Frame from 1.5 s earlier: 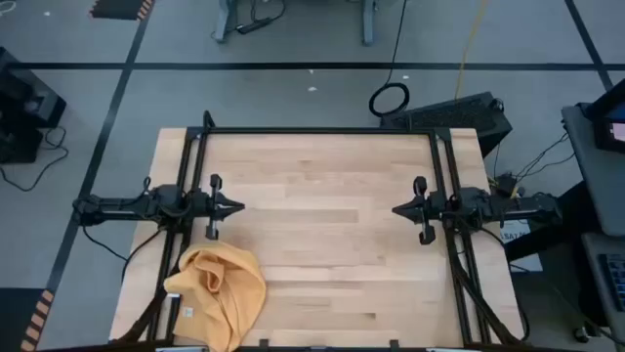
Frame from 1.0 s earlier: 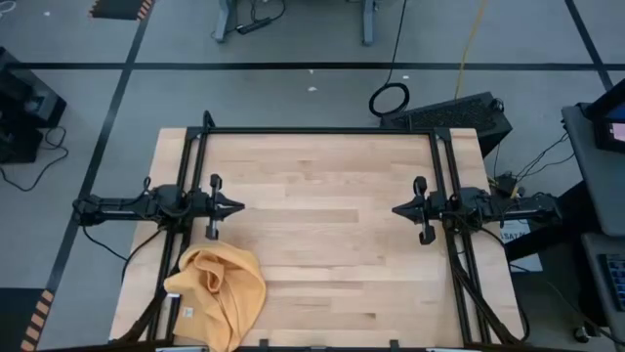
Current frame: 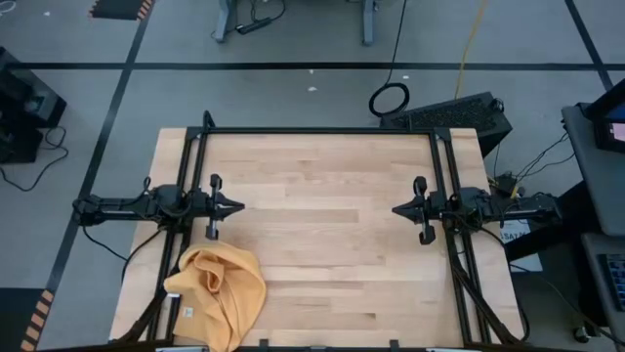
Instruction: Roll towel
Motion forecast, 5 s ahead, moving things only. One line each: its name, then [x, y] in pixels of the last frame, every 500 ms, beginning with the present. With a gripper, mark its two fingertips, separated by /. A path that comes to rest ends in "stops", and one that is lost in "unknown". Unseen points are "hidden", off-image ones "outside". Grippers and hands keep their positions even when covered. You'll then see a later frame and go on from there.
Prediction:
robot's left gripper: [245, 206]/[245, 208] [245, 206]/[245, 208] [245, 206]/[245, 208] [245, 206]/[245, 208] [245, 205]/[245, 207] [245, 202]/[245, 204] [245, 199]/[245, 201] [216, 177]/[216, 179] [242, 190]/[242, 192] [258, 225]/[258, 227] [244, 257]/[244, 260]
robot's right gripper: [392, 210]/[392, 210] [392, 210]/[392, 210] [392, 210]/[392, 210] [392, 210]/[392, 210] [398, 203]/[398, 203] [410, 186]/[410, 186] [391, 190]/[391, 190] [373, 199]/[373, 199] [356, 211]/[356, 211] [317, 231]/[317, 231] [292, 258]/[292, 258]

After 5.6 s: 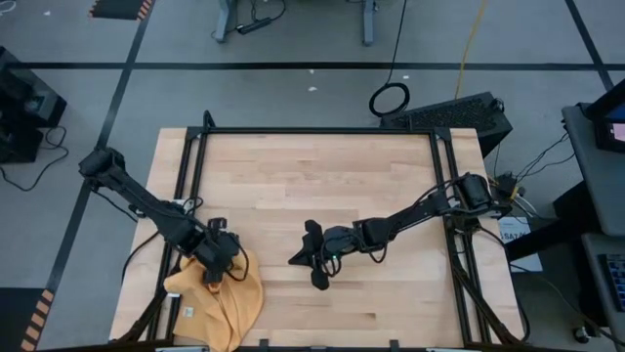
orange towel: [218, 294] [220, 294] [221, 293] [223, 292] [225, 291] [225, 291] [225, 291] [231, 288] [243, 280] [256, 274] [268, 271]
robot's left gripper: [230, 249]/[229, 263] [249, 240]/[249, 240] [257, 225]/[258, 227] [216, 242]/[220, 254] [218, 239]/[223, 251] [221, 240]/[223, 244] [231, 238]/[231, 238] [267, 221]/[267, 221] [297, 213]/[297, 213] [301, 215]/[301, 216] [288, 204]/[291, 217]
robot's right gripper: [289, 262]/[289, 262] [295, 261]/[295, 261] [313, 260]/[313, 260] [315, 261]/[315, 261] [314, 261]/[314, 261] [314, 261]/[314, 261] [313, 255]/[313, 255] [287, 243]/[287, 242] [289, 236]/[293, 222] [297, 218]/[298, 216] [329, 216]/[329, 216]

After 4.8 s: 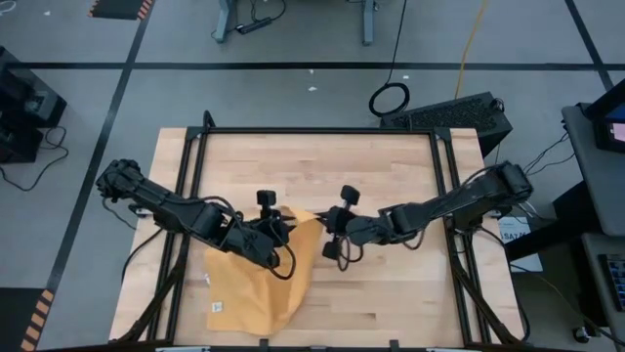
orange towel: [262, 272] [276, 270] [291, 269] [300, 268] [300, 268] [301, 267] [302, 263] [302, 258] [303, 257] stops
robot's left gripper: [295, 215]/[295, 223] [292, 212]/[296, 226] [296, 213]/[298, 225] [300, 207]/[302, 218] [315, 208]/[315, 219] [312, 206]/[312, 206] [290, 207]/[291, 213] [277, 214]/[280, 224] [273, 214]/[277, 223] [280, 213]/[281, 215] [284, 189]/[285, 190]
robot's right gripper: [316, 216]/[316, 216] [340, 218]/[340, 218] [358, 228]/[358, 228] [362, 230]/[362, 230] [362, 229]/[362, 229] [363, 229]/[363, 229] [364, 223]/[364, 223] [366, 216]/[366, 216] [367, 211]/[367, 211] [366, 210]/[366, 210] [373, 204]/[373, 204]

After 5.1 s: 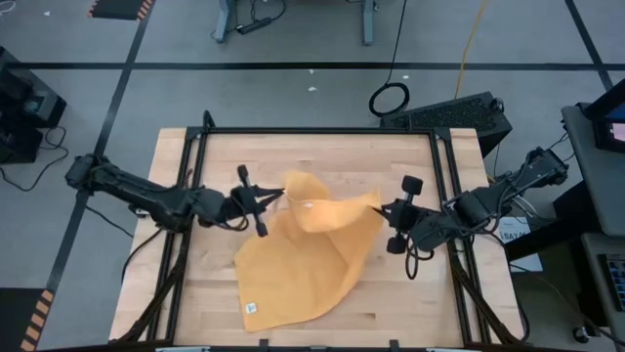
orange towel: [306, 252] [308, 254] [314, 251] [320, 248] stops
robot's left gripper: [286, 191]/[286, 191] [296, 200]/[298, 208] [283, 225]/[286, 237] [300, 234]/[304, 244] [302, 209]/[308, 218] [306, 199]/[306, 199] [305, 219]/[306, 224] [305, 216]/[305, 234] [308, 218]/[306, 226] [303, 213]/[303, 213] [307, 197]/[308, 197]
robot's right gripper: [375, 208]/[375, 208] [382, 208]/[382, 208] [383, 194]/[383, 194] [384, 178]/[384, 178] stops

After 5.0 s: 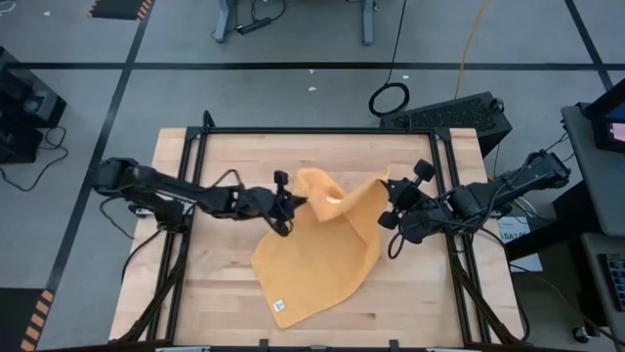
orange towel: [320, 243] [325, 226] [328, 228] stops
robot's left gripper: [307, 197]/[308, 197] [290, 164]/[290, 164] [285, 178]/[285, 178] [292, 194]/[292, 196] [281, 178]/[287, 189] [288, 180]/[298, 189] [287, 177]/[305, 189] [289, 182]/[302, 192] [295, 189]/[295, 189] [296, 191]/[297, 191] [291, 212]/[291, 212]
robot's right gripper: [382, 177]/[382, 177] [401, 141]/[401, 141] [390, 160]/[390, 160] [389, 172]/[389, 172] stops

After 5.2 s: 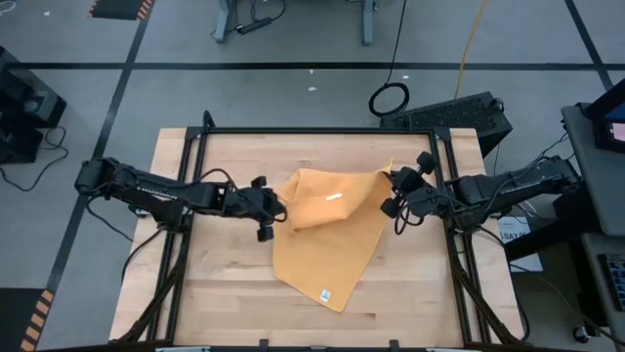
orange towel: [328, 231] [328, 231] [328, 231] [328, 231] [328, 230] [328, 230] [335, 210] [343, 190] [346, 175] [335, 180] [324, 186]
robot's left gripper: [285, 209]/[286, 211] [274, 202]/[285, 213] [279, 209]/[293, 214] [286, 205]/[300, 210] [287, 204]/[294, 207] [291, 203]/[291, 203] [279, 143]/[279, 143] [258, 143]/[258, 143] [233, 140]/[233, 140] [200, 107]/[200, 107] [254, 106]/[254, 106]
robot's right gripper: [384, 171]/[384, 171] [384, 169]/[384, 169] [383, 169]/[383, 169] [383, 169]/[383, 169] [383, 169]/[383, 169] [384, 163]/[384, 163] [396, 125]/[396, 125] [407, 107]/[407, 107] [419, 93]/[419, 93] [415, 99]/[415, 99] [387, 86]/[387, 86]

